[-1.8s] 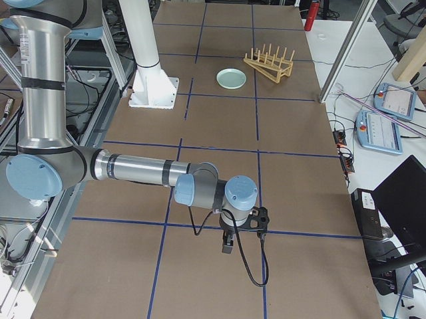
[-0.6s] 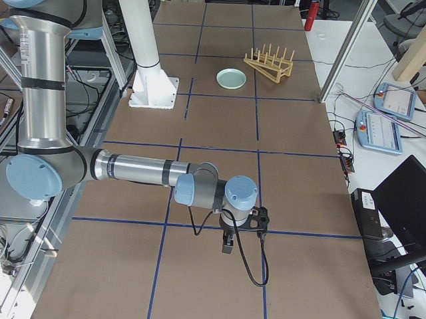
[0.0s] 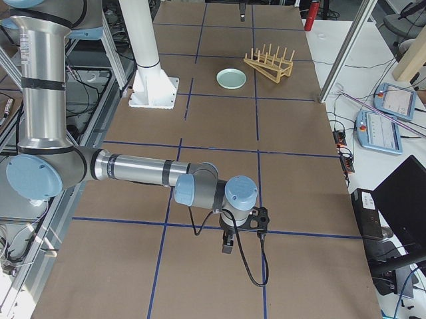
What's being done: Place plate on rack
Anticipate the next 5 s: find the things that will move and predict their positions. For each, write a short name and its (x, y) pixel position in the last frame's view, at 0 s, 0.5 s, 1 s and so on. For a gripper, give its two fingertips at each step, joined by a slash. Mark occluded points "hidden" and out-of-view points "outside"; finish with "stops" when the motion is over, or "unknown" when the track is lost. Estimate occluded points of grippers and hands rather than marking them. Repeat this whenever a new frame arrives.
pale green plate: (231, 78) (231, 78) (231, 78) (231, 78) (231, 78) (231, 78) (230, 78) (229, 78) (230, 68) (235, 54) (254, 39)
robot's left gripper: (242, 19)/(242, 25) (235, 45)/(235, 52) (232, 62)/(231, 70) (229, 76)/(229, 84) (229, 82)/(230, 91) (229, 84)/(229, 93) (228, 87)/(228, 93) (228, 89)/(228, 91) (227, 81)/(227, 81) (236, 55)/(236, 55) (260, 22)/(260, 22)

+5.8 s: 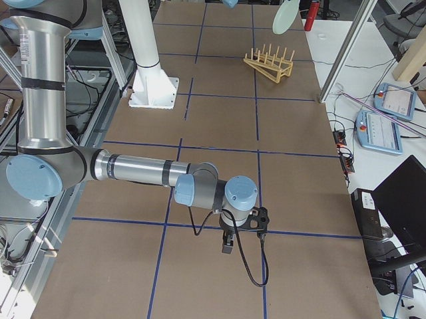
pale green plate: (286, 15) (287, 22) (287, 28) (288, 34) (286, 39) (285, 43) (285, 46) (284, 49) (284, 52) stops
robot's left gripper: (289, 4)/(289, 3) (293, 10)/(294, 9) (290, 21)/(290, 21) (289, 25)/(289, 25) (289, 29)/(289, 29) (287, 34)/(287, 34) (285, 41)/(285, 41) (284, 45)/(285, 42) (280, 47)/(285, 40) (280, 43)/(282, 40) (280, 27)/(280, 29)

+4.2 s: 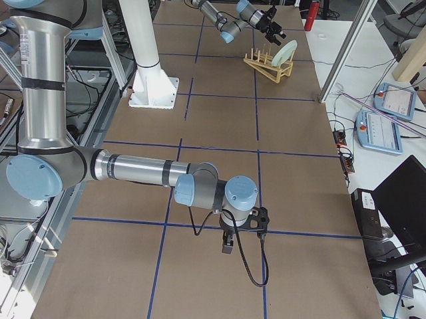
robot's left gripper: (280, 47)/(284, 41) (281, 39)/(282, 38) (278, 24)/(277, 27) (275, 8)/(272, 12) outside/(267, 1) outside/(252, 0) outside/(238, 3) stops

